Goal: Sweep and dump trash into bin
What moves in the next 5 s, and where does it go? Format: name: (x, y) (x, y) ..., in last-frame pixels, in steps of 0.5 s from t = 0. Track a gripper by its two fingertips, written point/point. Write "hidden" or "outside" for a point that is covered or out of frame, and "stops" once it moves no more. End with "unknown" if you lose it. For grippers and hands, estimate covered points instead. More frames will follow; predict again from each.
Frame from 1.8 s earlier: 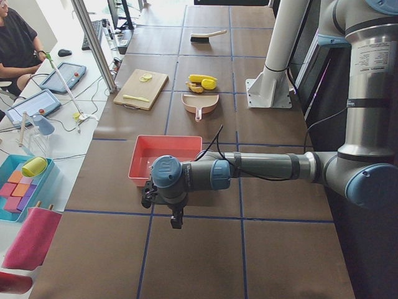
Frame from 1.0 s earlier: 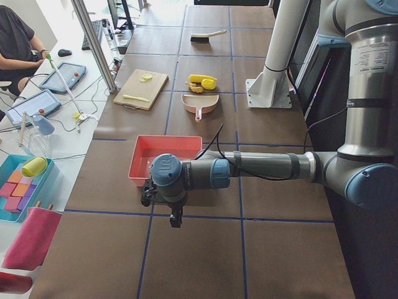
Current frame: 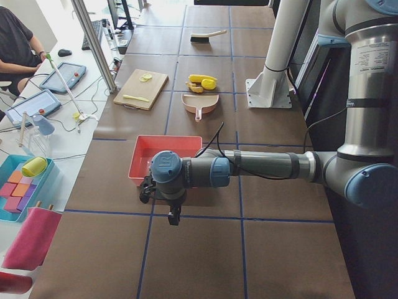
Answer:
robot's left gripper: (178, 220)/(182, 197) (173, 217)/(178, 194) (160, 197)/(170, 177) (157, 166)/(170, 150) (162, 139)/(177, 127) (168, 129)/(184, 118) (171, 124)/(187, 114) stops
robot's right gripper: (198, 4)/outside (198, 3)/outside (198, 3)/outside (198, 3)/outside (196, 2)/outside (197, 5)/(198, 1) (205, 19)/(205, 15) (210, 30)/(210, 25) (213, 35)/(213, 30) (215, 37)/(215, 32) (216, 39)/(216, 35)

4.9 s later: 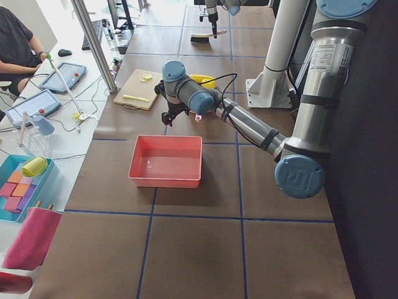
robot's left gripper: (171, 125)/(186, 115) (171, 125)/(186, 115) (171, 125)/(187, 115) (176, 115)/(192, 108) (183, 110)/(199, 108) (192, 106)/(208, 105) (190, 108)/(205, 108) (189, 111)/(204, 111) (193, 113)/(208, 113) (194, 114)/(209, 114) (195, 117)/(210, 116)

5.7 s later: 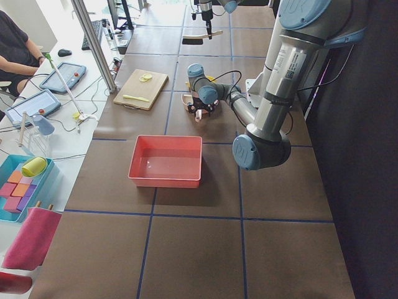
hand brush with black bristles: (198, 38) (198, 38) (198, 39) (199, 41) (202, 46) (205, 52) (205, 57) (206, 62) (206, 67) (207, 70) (207, 73)
robot's left gripper: (196, 117)/(209, 116) (193, 118)/(204, 118) (194, 121)/(200, 121) (195, 120)/(201, 119) (194, 116)/(199, 116) (197, 116)/(202, 116) stops
robot's right gripper: (211, 39)/(211, 38) (211, 39)/(211, 38) (211, 40)/(211, 38) (212, 41)/(212, 39) (216, 47)/(215, 45) (218, 52)/(218, 50) (219, 58)/(218, 55) (219, 63)/(219, 61) (219, 68)/(219, 65) (220, 68)/(220, 66) (222, 70)/(222, 68)

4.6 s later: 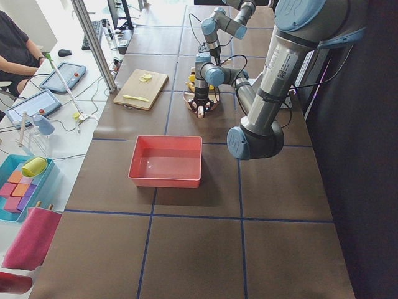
hand brush with black bristles: (207, 70) (208, 74) (208, 76) (209, 79) (209, 81) (209, 83) (209, 84) (209, 84) (208, 85) (205, 81) (203, 74)
yellow toy corn cob: (202, 78) (203, 80) (203, 83) (204, 87) (204, 89) (205, 90) stops
yellow toy lemon: (209, 84) (209, 85) (209, 88) (210, 91) (210, 93) (211, 95) stops
tan toy ginger root: (195, 87) (195, 88) (195, 90) (196, 93) (196, 95) stops
robot's right gripper: (220, 68)/(220, 66) (223, 71)/(222, 69) (223, 75)/(223, 73) (225, 77)/(224, 75) (225, 80)/(224, 77) (225, 82)/(225, 80) (225, 85)/(225, 83) (226, 87)/(226, 84) (225, 85)/(224, 82) (222, 81)/(222, 78) (220, 76)/(220, 74)

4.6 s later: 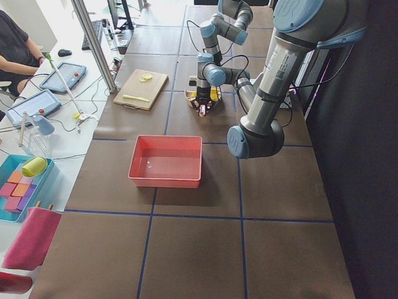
hand brush with black bristles: (205, 80) (202, 73) (199, 65) (196, 58) (193, 50) (189, 42) (187, 33) (185, 24) (187, 19) (190, 17) (194, 14)
beige dustpan: (203, 99) (204, 98) (206, 97) (206, 95) (203, 89) (199, 83) (192, 81) (184, 79) (179, 90) (176, 104) (172, 118)
yellow toy corn cob: (205, 93) (206, 93) (207, 92) (208, 90) (204, 84) (200, 79) (193, 76) (185, 75) (180, 84) (176, 98) (172, 112)
yellow toy lemon: (211, 97) (213, 96) (214, 95) (216, 94) hidden hidden hidden (193, 78) (191, 88) (188, 102) (185, 115)
tan toy ginger root: (197, 97) (198, 96) (199, 95) (199, 93) (196, 88) (192, 83) (185, 81) (176, 81) (171, 92) (167, 106) (163, 120)
robot's left gripper: (199, 116)/(205, 116) (199, 115)/(204, 115) (203, 116)/(208, 116) (205, 113)/(211, 113) (204, 110)/(209, 110) (198, 102)/(203, 102) (196, 93)/(202, 92) (188, 98)/(195, 97) (180, 116)/(187, 116) (175, 136)/(183, 135) (173, 152)/(181, 150)
robot's right gripper: (222, 80)/(221, 78) (220, 75)/(219, 72) (216, 67)/(216, 65) (212, 60)/(212, 58) (209, 53)/(209, 51) (203, 43)/(203, 40) (201, 35)/(201, 32) (198, 26)/(198, 24) (198, 16)/(197, 14) (205, 13)/(204, 11) (207, 16)/(206, 14)

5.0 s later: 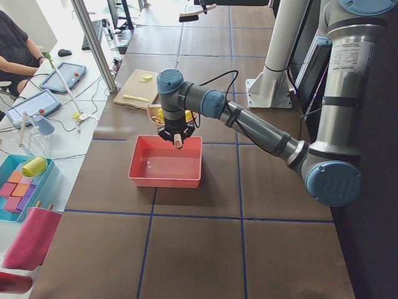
hand brush with black bristles: (194, 14) (195, 18) (196, 21) (196, 21) (196, 21) (196, 22) (197, 22) (198, 23) (200, 26) (203, 29) (206, 33)
beige dustpan: (172, 118) (167, 144) (162, 169) (159, 172) (156, 175) (157, 170) (160, 154) (164, 123) (167, 110) (171, 102) (175, 95)
yellow toy corn cob: (172, 113) (168, 137) (163, 161) (161, 160) (158, 160) (163, 154) (166, 151) stops
yellow toy lemon: (185, 116) (182, 139) (180, 162) (177, 163) (174, 165) (170, 168) (168, 170) stops
tan toy ginger root: (163, 121) (157, 146) (152, 171) (152, 170) (153, 169) (154, 161) (155, 156) stops
robot's left gripper: (173, 153)/(181, 151) (167, 174)/(176, 173) (166, 195)/(174, 194) (158, 201)/(167, 200) (155, 195)/(164, 194) (154, 187)/(163, 187) (158, 171)/(167, 171) (167, 143)/(175, 142) (169, 128)/(176, 127) (172, 121)/(180, 120) (181, 115)/(187, 114)
robot's right gripper: (207, 16)/(206, 14) (207, 19)/(207, 17) (208, 21)/(208, 19) (208, 21)/(208, 20) (208, 21)/(208, 20) (208, 21)/(208, 20) (209, 22)/(208, 20) (209, 23)/(209, 21) (212, 25)/(213, 24) (216, 32)/(216, 30) (218, 34)/(218, 32)

